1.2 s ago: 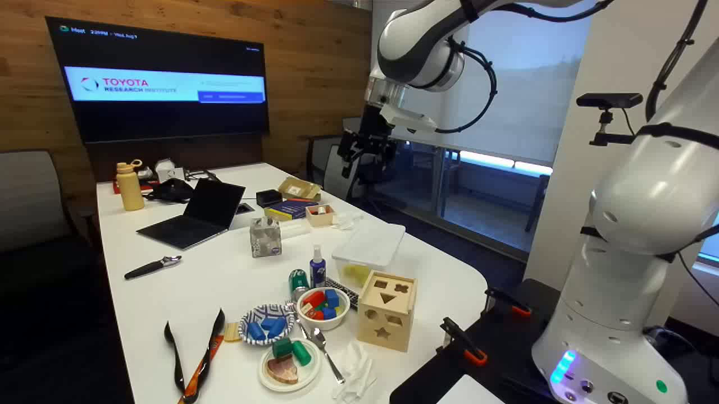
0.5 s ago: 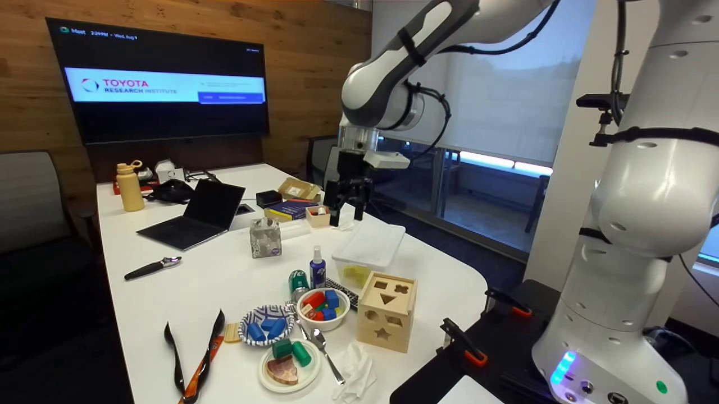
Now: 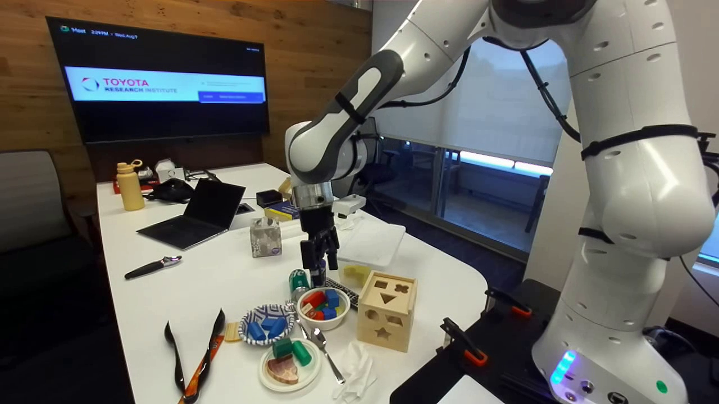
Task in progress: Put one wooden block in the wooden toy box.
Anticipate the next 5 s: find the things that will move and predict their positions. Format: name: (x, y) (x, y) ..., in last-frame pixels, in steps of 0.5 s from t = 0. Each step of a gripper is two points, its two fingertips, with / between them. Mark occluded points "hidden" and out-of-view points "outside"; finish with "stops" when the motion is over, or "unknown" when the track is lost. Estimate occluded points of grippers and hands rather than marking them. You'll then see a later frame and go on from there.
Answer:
small tan wooden block: (308, 309) (308, 309) (308, 309) (308, 309) (308, 309) (308, 309) (308, 309) (308, 309) (308, 310) (299, 293) (315, 278)
gripper: (332, 269)/(318, 283) (326, 274)/(326, 288) (317, 288)/(322, 299) (312, 299)/(320, 309) (306, 304)/(313, 314) (303, 303)/(310, 314) (303, 305)/(310, 315) (307, 311)/(310, 316) (306, 312)/(309, 316) (297, 293)/(297, 298) (299, 263)/(295, 268)

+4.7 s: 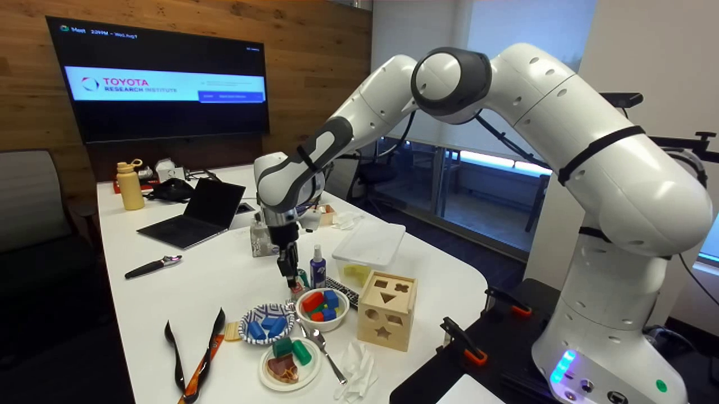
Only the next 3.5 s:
small tan wooden block: (295, 285) (326, 274) (356, 263) (380, 255) (380, 264) (381, 273) (381, 279) (381, 282)
gripper: (294, 281)/(293, 287) (304, 255)/(299, 260) (347, 246)/(340, 250) (386, 252)/(379, 255) (388, 261)/(382, 265) (382, 271)/(376, 274) stops

